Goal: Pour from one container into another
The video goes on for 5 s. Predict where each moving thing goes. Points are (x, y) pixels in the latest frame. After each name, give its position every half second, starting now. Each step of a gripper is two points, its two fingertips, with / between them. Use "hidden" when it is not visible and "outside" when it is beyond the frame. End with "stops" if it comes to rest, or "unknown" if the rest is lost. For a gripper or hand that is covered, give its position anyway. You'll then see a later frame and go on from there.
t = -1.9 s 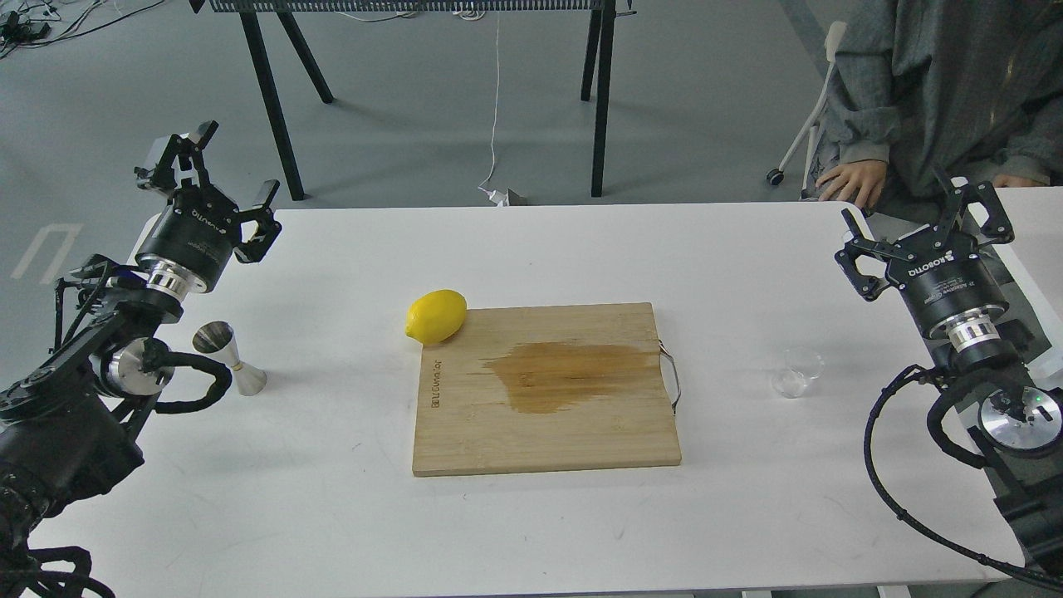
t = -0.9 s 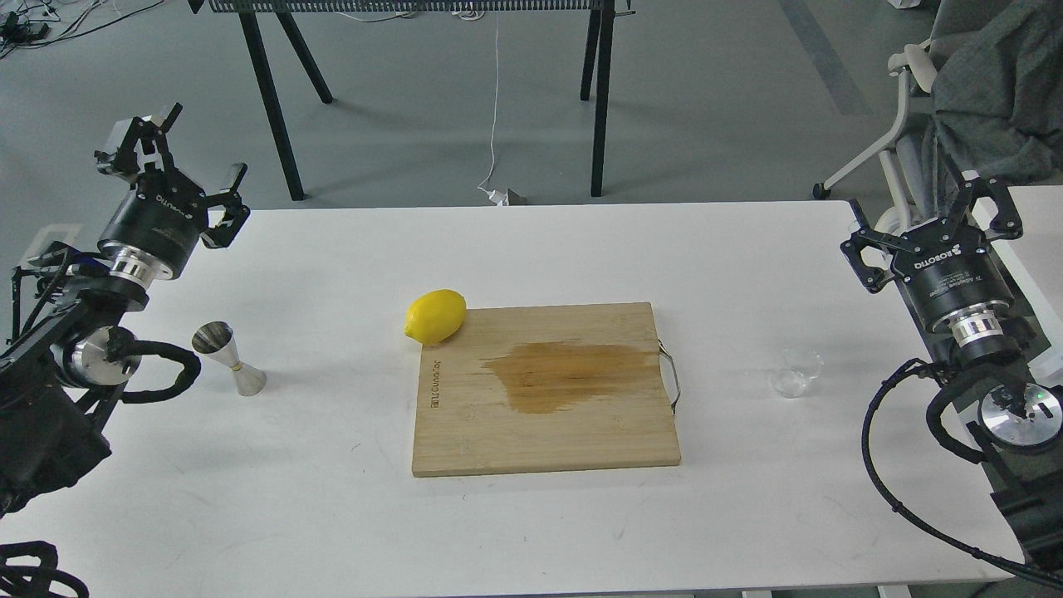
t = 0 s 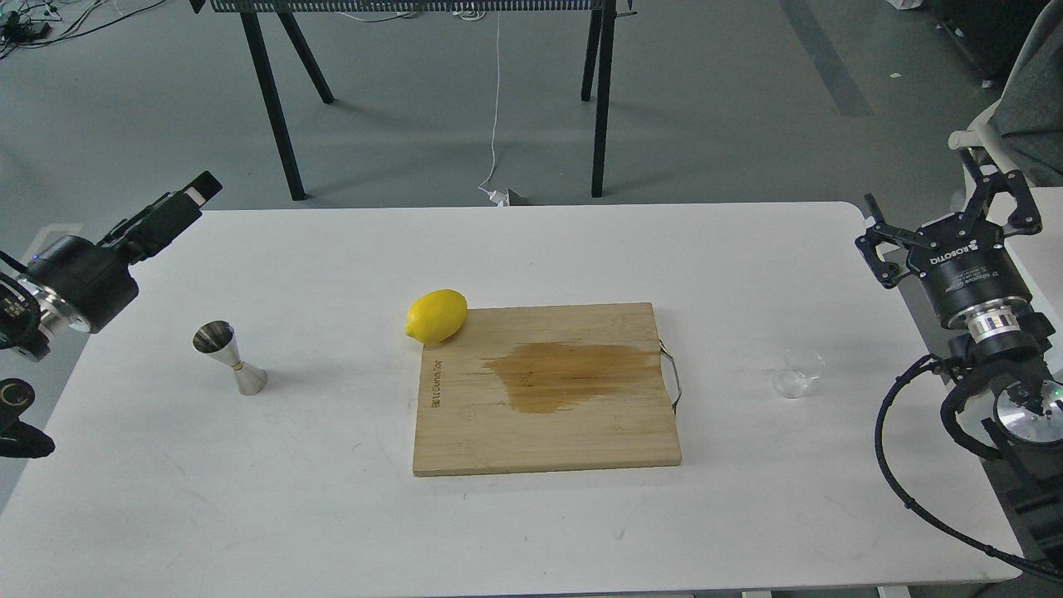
robot's left gripper: (217, 182)/(181, 200) (187, 253)/(135, 262) (212, 304)/(160, 314) (221, 318)/(170, 330) (248, 331)/(199, 342) (247, 333)/(198, 344) (245, 337)/(195, 349) (240, 352)/(190, 366) (261, 351)/(212, 366) (271, 345)/(222, 359) (268, 340)/(219, 355)

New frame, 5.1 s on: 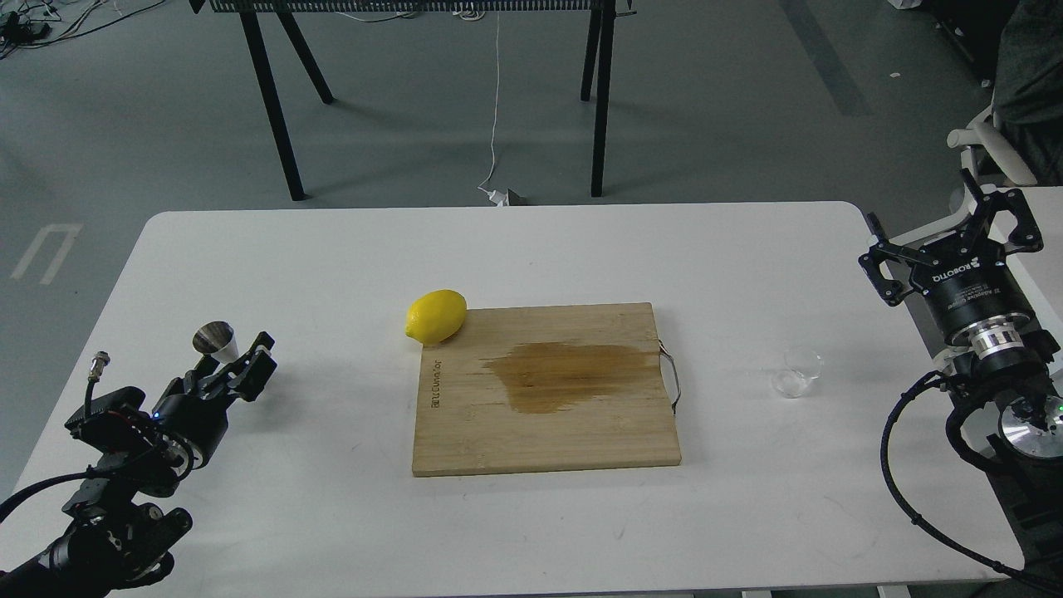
steel jigger: (229, 357) (229, 357) (229, 357) (233, 358) (227, 349) (223, 270) (331, 205) (504, 181) (526, 269) (547, 318) (551, 328)
robot's left gripper: (269, 339)/(221, 353) (276, 349)/(236, 360) (267, 341)/(235, 350) (261, 350)/(244, 354) (256, 348)/(250, 349) (248, 272)/(242, 273) (336, 141)/(330, 140) (558, 162)/(552, 159) (547, 279)/(542, 275) (577, 324)/(572, 320) (581, 335)/(573, 328)
robot's right gripper: (965, 173)/(879, 212) (965, 174)/(879, 213) (966, 176)/(880, 215) (966, 176)/(880, 215) (965, 177)/(879, 216) (966, 176)/(880, 215) (965, 178)/(879, 217) (962, 188)/(879, 228) (958, 190)/(876, 230) (960, 197)/(879, 236) (948, 202)/(868, 241)

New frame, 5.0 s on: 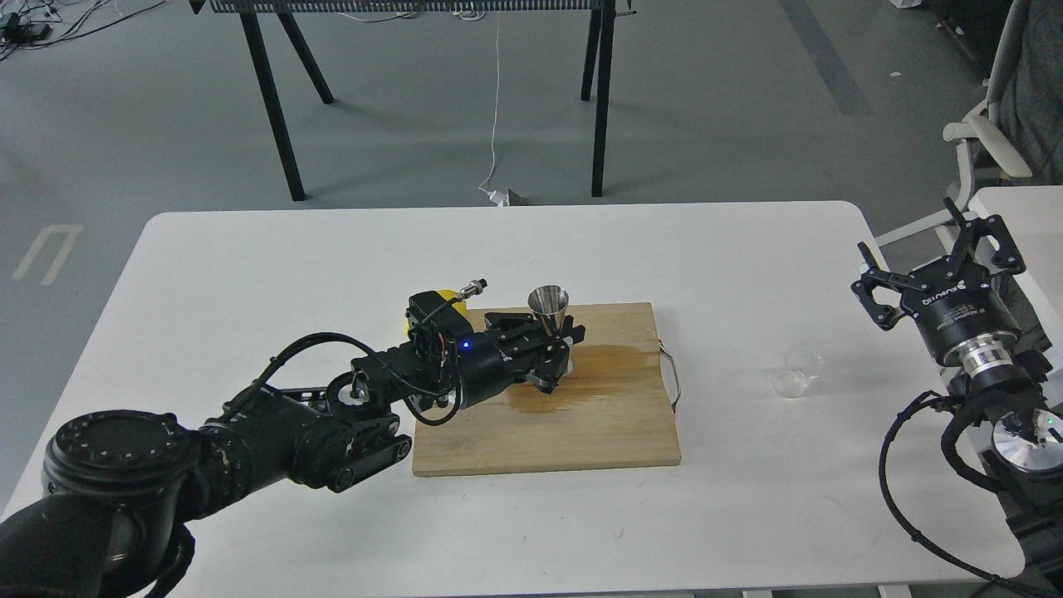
steel jigger: (551, 329) (550, 342) (550, 352) (551, 360) stops
robot's left gripper: (581, 335)/(573, 328) (583, 348)/(568, 335) (583, 355)/(563, 338) (588, 361)/(551, 329) (596, 371)/(557, 338) (595, 380)/(555, 348) (591, 386)/(551, 356) (589, 386)/(549, 357) (576, 381)/(535, 354) (568, 387)/(528, 361) (534, 387)/(494, 362)

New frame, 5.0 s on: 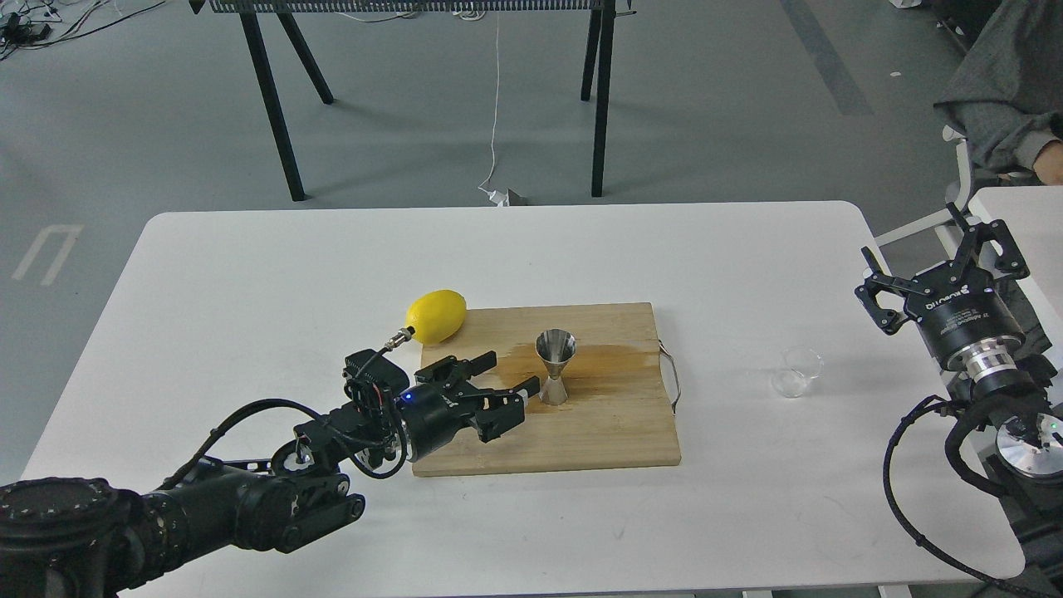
robot's left gripper: (535, 387)/(495, 361) (453, 329)/(414, 315) (408, 258)/(380, 274) (278, 147)/(290, 199) (135, 135)/(187, 191) (153, 152)/(204, 206) (155, 157)/(206, 211) (154, 158)/(205, 212) (150, 167)/(200, 221) (150, 173)/(200, 226) (150, 178)/(200, 231)
robot's right gripper: (952, 207)/(872, 246) (952, 206)/(873, 246) (946, 204)/(866, 242) (934, 208)/(855, 246) (928, 215)/(844, 237) (933, 322)/(853, 334) (915, 351)/(839, 361) (891, 379)/(820, 387) (865, 392)/(797, 398) (858, 394)/(792, 399) (862, 379)/(795, 384)

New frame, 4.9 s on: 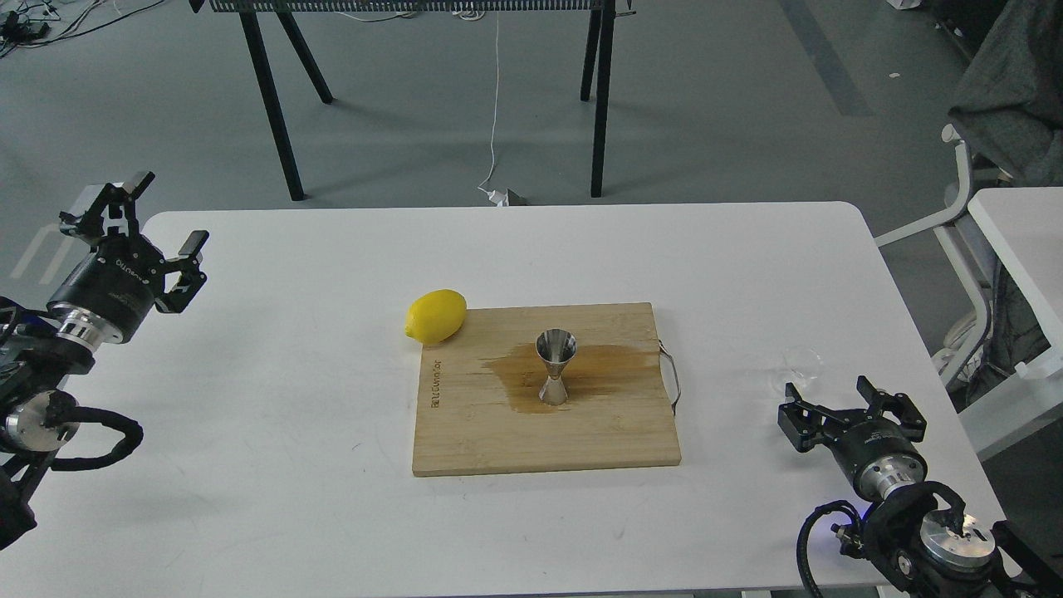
small clear glass cup: (797, 374) (797, 374) (797, 374) (800, 372) (801, 371) (789, 354) (730, 275) (622, 243) (577, 271) (581, 280) (572, 290)
robot's left gripper: (150, 178)/(200, 231) (149, 183)/(199, 236) (153, 188)/(202, 241) (151, 189)/(201, 243) (149, 193)/(198, 246) (146, 195)/(195, 248) (154, 196)/(206, 247) (166, 198)/(219, 248) stops
robot's right gripper: (861, 381)/(795, 386) (856, 373)/(791, 378) (843, 361)/(784, 367) (825, 358)/(783, 363) (816, 353)/(788, 357) (805, 342)/(779, 347) (738, 253)/(713, 270) (626, 219)/(609, 245) (572, 248)/(564, 278) (579, 253)/(576, 283) (565, 266)/(566, 295)

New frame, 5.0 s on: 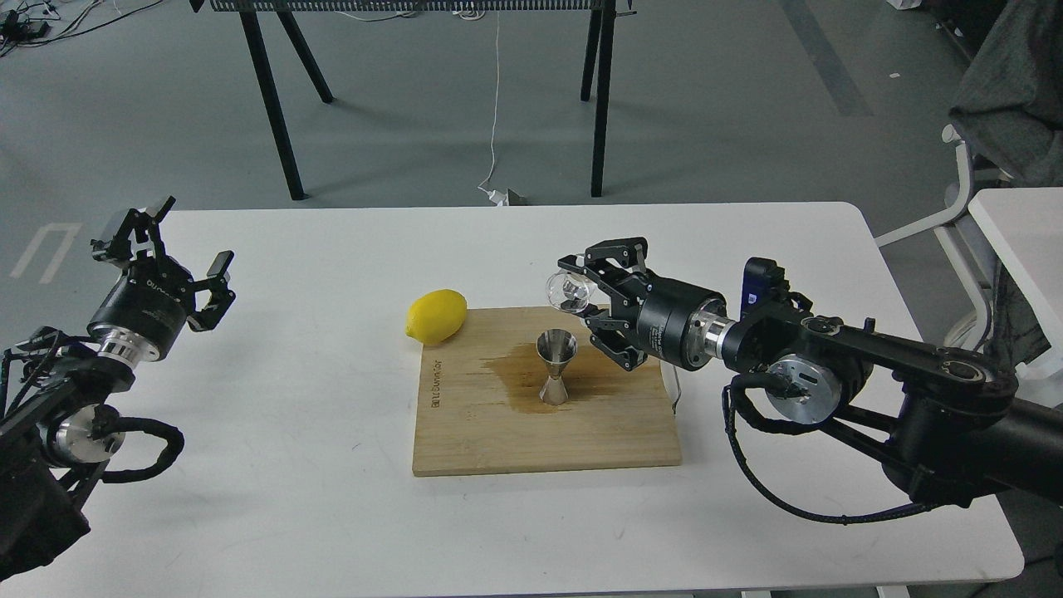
small clear glass cup: (571, 291) (563, 301) (560, 294) (554, 309) (551, 315) (551, 314) (547, 310) (548, 308) (553, 306) (562, 294) (575, 261)
robot's right gripper: (564, 266)/(566, 295) (554, 274)/(560, 301) (551, 269)/(561, 294) (540, 283)/(552, 307) (540, 295)/(554, 316) (539, 292)/(554, 313) (531, 301)/(549, 319) (531, 303)/(550, 319) (535, 305)/(556, 318) (539, 306)/(560, 318) (563, 238)/(576, 261)

